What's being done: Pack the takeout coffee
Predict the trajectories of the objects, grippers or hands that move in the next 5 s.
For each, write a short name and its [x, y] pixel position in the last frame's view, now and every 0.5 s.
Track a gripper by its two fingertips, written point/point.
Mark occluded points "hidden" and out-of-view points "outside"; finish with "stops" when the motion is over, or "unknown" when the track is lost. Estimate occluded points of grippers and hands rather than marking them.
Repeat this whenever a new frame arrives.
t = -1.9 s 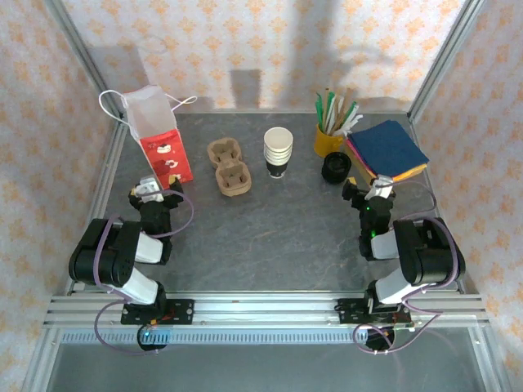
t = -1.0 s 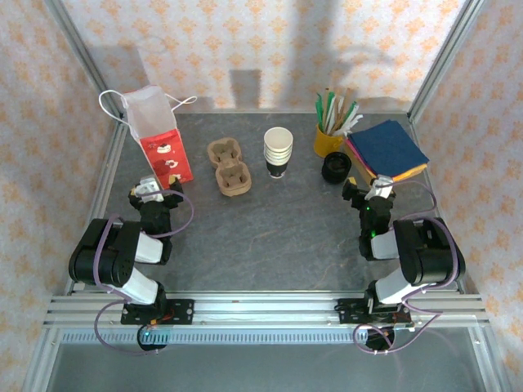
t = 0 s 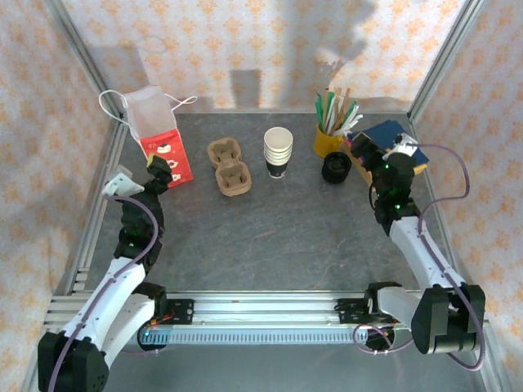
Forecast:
green paper cup: [278, 143] [278, 143] [278, 143] [278, 143] [278, 143] [275, 140] [274, 127] [284, 133] [286, 206] [280, 212] [277, 216]
robot's left gripper: [127, 174]/[151, 156] [163, 175]/[185, 162] [179, 171]/[202, 163] [180, 173]/[202, 165] [179, 176]/[201, 168] [179, 177]/[201, 168] [179, 177]/[201, 168] [177, 175]/[199, 166] [179, 175]/[201, 165] [182, 175]/[203, 166] [184, 176]/[205, 167]
robot's right gripper: [363, 136]/[386, 151] [315, 131]/[336, 142] [293, 124]/[308, 131] [288, 134]/[296, 138] [288, 136]/[293, 138] [289, 136]/[290, 137] [288, 121]/[288, 121] [302, 121]/[302, 121] [303, 202]/[303, 202] [295, 207]/[296, 207] [285, 207]/[295, 208]

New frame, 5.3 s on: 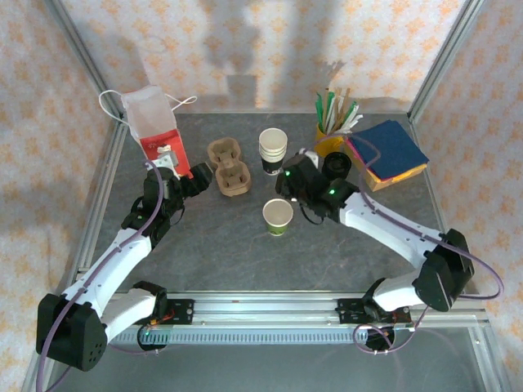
black cup lid: [337, 165] [337, 165] [337, 165] [336, 165] [335, 164] [334, 164] [333, 164] [332, 166] [330, 165] [320, 159] [297, 157]
robot's left gripper: [184, 176]/[205, 167] [184, 176]/[205, 166] [183, 176]/[204, 167] [182, 172]/[203, 163] [181, 173]/[203, 163] [181, 173]/[203, 163] [192, 175]/[213, 166] [254, 159]/[277, 158] [296, 161]/[314, 162] [299, 161]/[315, 158] [308, 157]/[311, 156]
robot's right gripper: [282, 182]/[295, 184] [340, 160]/[352, 168] [342, 164]/[353, 171] [341, 164]/[351, 169] [341, 163]/[351, 169] [343, 164]/[351, 168] [345, 167]/[348, 169] [346, 171]/[348, 173] [345, 171]/[348, 172] [327, 164]/[330, 165] [320, 162]/[326, 164]

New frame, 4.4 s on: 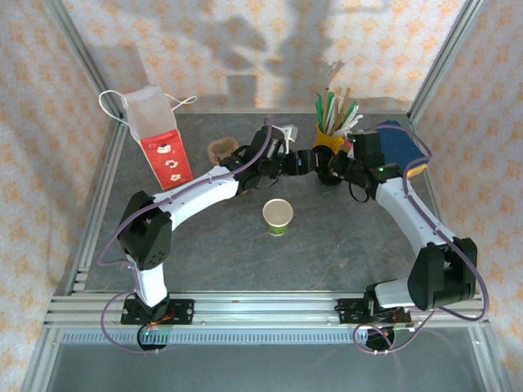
black cup lid: [324, 159] [302, 158] [279, 156] [251, 162] [245, 173] [244, 175] [243, 175] [242, 174] [241, 173] [245, 167] [272, 160]
robot's left gripper: [299, 161]/[315, 160] [307, 159]/[313, 157] [275, 156]/[279, 155] [243, 163]/[245, 160] [241, 175]/[244, 172] [241, 178]/[243, 175] [240, 178]/[242, 175] [240, 176]/[242, 173] [239, 176]/[241, 173] [225, 174]/[233, 162] [196, 158]/[209, 149]
robot's right gripper: [334, 164]/[336, 165] [321, 163]/[325, 164] [321, 141]/[337, 142] [272, 161]/[288, 145] [262, 178]/[271, 161] [258, 185]/[264, 169] [255, 188]/[260, 170] [252, 190]/[254, 177] [250, 184]/[251, 180] [254, 182]/[254, 181] [278, 161]/[278, 161]

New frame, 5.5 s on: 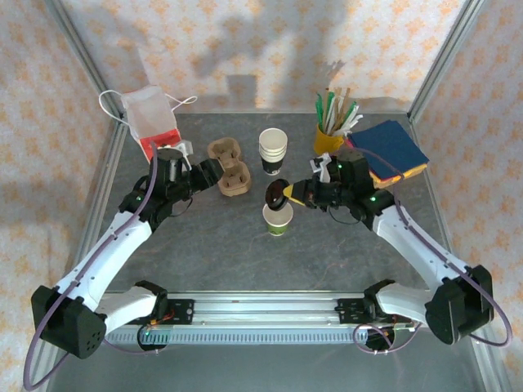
black cup lid: [278, 194] [281, 208] [281, 212] [278, 212] stops
robot's left gripper: [206, 174]/[220, 166] [208, 175]/[223, 168] [208, 172]/[223, 166] [208, 172]/[223, 165] [208, 169]/[223, 162] [225, 183]/[242, 177] [227, 189]/[244, 184] [227, 189]/[243, 183] [237, 193]/[255, 189] [252, 206]/[267, 206] [255, 208]/[268, 208]
robot's right gripper: [287, 194]/[287, 194] [291, 207]/[291, 207] [290, 210]/[290, 210] [290, 212]/[293, 214] [290, 213]/[294, 217] [293, 204]/[300, 208] [283, 207]/[291, 211] [279, 208]/[286, 212] [286, 201]/[297, 205] [287, 210]/[297, 213] [284, 211]/[294, 214]

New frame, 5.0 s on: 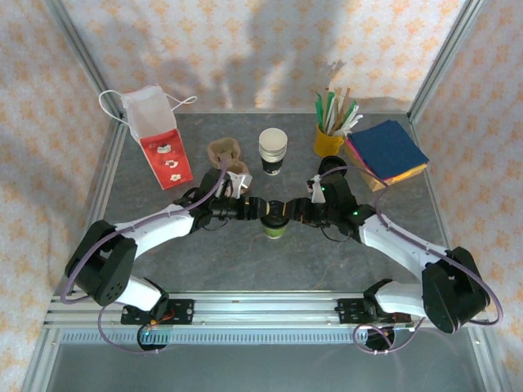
robot's left gripper: [255, 208]/[268, 208] [255, 209]/[268, 209] [257, 210]/[268, 211] [256, 210]/[269, 210] [252, 201]/[266, 201] [202, 183]/[219, 176] [193, 179]/[212, 171] stops
robot's right gripper: [284, 211]/[294, 214] [284, 212]/[293, 215] [283, 212]/[291, 214] [284, 210]/[294, 212] [285, 199]/[300, 202] [270, 193]/[297, 197] [258, 213]/[290, 215] [263, 214]/[293, 215] [263, 213]/[290, 215] [261, 213]/[290, 214] [256, 216]/[285, 216]

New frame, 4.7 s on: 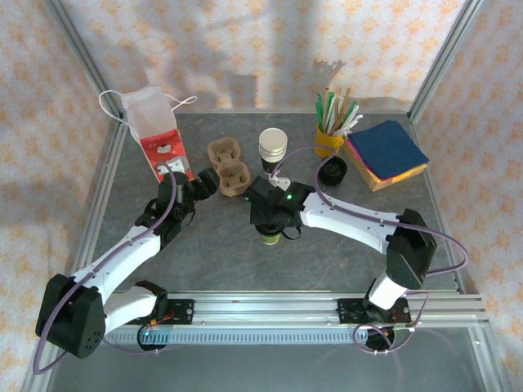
green paper cup: [270, 226] [270, 226] [270, 226] [271, 225] [290, 216] [343, 199] [371, 191] stops
black cup lid: [269, 222] [269, 222] [269, 222] [271, 221] [291, 211] [346, 193] [375, 185] stops
robot's left gripper: [194, 180]/[213, 171] [195, 180]/[213, 171] [195, 180]/[213, 172] [195, 183]/[214, 174] [195, 183]/[214, 174] [195, 183]/[214, 175] [195, 184]/[213, 176] [195, 184]/[213, 176] [195, 183]/[213, 174] [198, 177]/[216, 169] [208, 182]/[224, 175]
robot's right gripper: [260, 214]/[288, 215] [254, 217]/[283, 216] [257, 218]/[283, 217] [260, 221]/[282, 220] [281, 208]/[302, 210] [336, 188]/[356, 194] [367, 181]/[386, 191] [368, 178]/[390, 189] [368, 165]/[395, 179] [350, 144]/[373, 160] [288, 168]/[308, 178]

